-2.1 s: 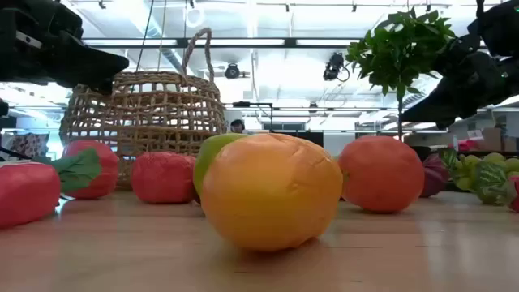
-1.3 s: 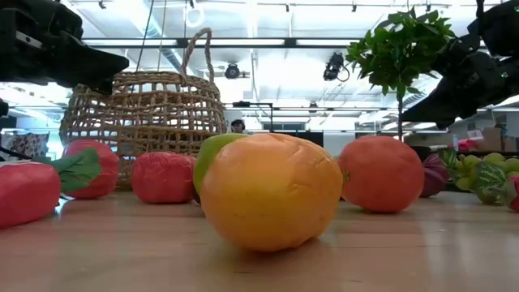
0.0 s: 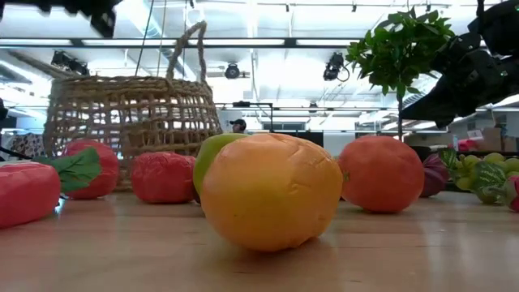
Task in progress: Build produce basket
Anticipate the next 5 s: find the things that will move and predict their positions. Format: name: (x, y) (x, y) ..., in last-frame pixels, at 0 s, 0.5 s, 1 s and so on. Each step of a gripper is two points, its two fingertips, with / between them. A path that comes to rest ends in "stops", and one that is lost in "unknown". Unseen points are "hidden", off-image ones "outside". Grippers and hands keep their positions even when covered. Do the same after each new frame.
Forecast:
robot's right gripper: (398, 120)/(398, 121) (386, 79)/(386, 80) (377, 17)/(376, 19) outside outside outside outside (307, 18)/(307, 47) (323, 28)/(325, 66) (317, 36)/(325, 71) (319, 35)/(329, 72)

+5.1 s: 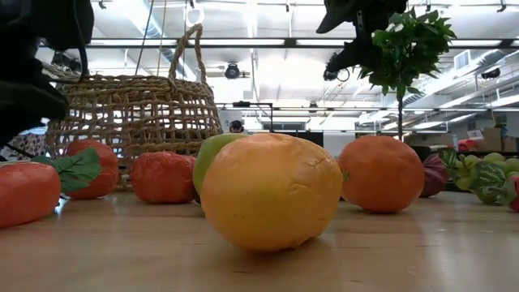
celery bunch: hidden hidden (23, 158) (24, 98) (45, 64) (79, 74) (114, 84) (118, 88) (102, 89) stops
red bell pepper: (90, 169) (90, 169) (97, 169) (106, 169) stops
robot's left gripper: outside outside outside outside (22, 0)/outside (95, 38)/(113, 32) (105, 57)/(131, 46) (122, 50)/(144, 34) outside outside outside
robot's right gripper: (319, 36)/(329, 72) (325, 41)/(334, 76) (325, 43)/(334, 75) (326, 43)/(335, 75) (322, 32)/(331, 68) (315, 13)/(321, 54) (315, 12)/(322, 53) (307, 20)/(318, 57) (306, 46)/(317, 77) (304, 59)/(317, 88) (319, 60)/(338, 84)

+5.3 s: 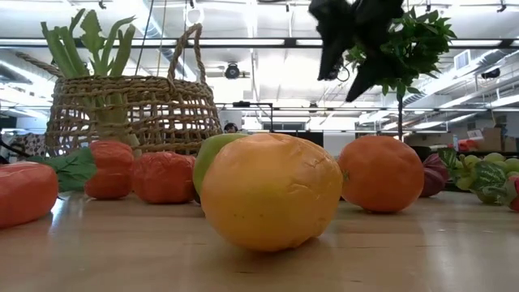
light-tipped green cucumber: hidden hidden hidden hidden (295, 119) hidden hidden hidden (178, 67) hidden hidden
robot's right gripper: (319, 86)/(347, 106) (296, 141)/(328, 153) (297, 173)/(329, 180) (302, 184)/(322, 188) (297, 152)/(305, 155) (255, 2)/(257, 13) outside outside (181, 6)/(192, 23) (221, 32)/(240, 49) (246, 95)/(269, 108)

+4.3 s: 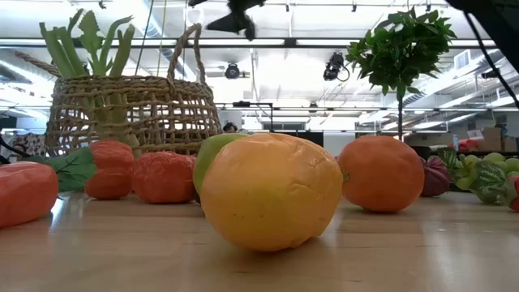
robot's right gripper: (194, 6)/(210, 28) (245, 69)/(266, 82) (251, 139)/(274, 149) (251, 158)/(274, 167) (246, 159)/(268, 169) (245, 160)/(266, 168) (247, 160)/(268, 167) (242, 177)/(266, 185) (261, 184)/(273, 186) (268, 131)/(277, 135) (251, 25)/(257, 34)

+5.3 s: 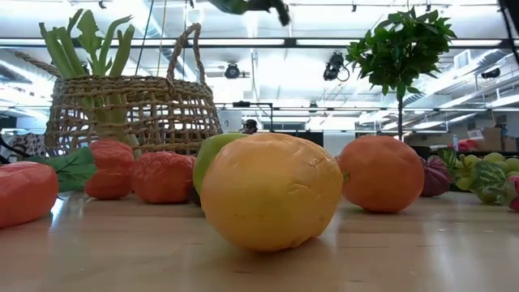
dark green cucumber: (227, 3) (186, 1) hidden hidden hidden hidden hidden hidden hidden hidden hidden
robot's right gripper: outside/(229, 9) outside/(186, 2) outside/(191, 8) outside/(194, 14) (202, 0)/(214, 23) (232, 10)/(247, 30) outside/(255, 11) outside outside outside outside

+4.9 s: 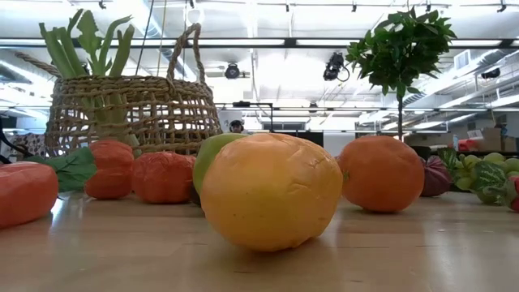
robot's left gripper: outside (25, 37)/outside (12, 40)/outside (8, 45)/outside outside outside outside outside outside outside outside

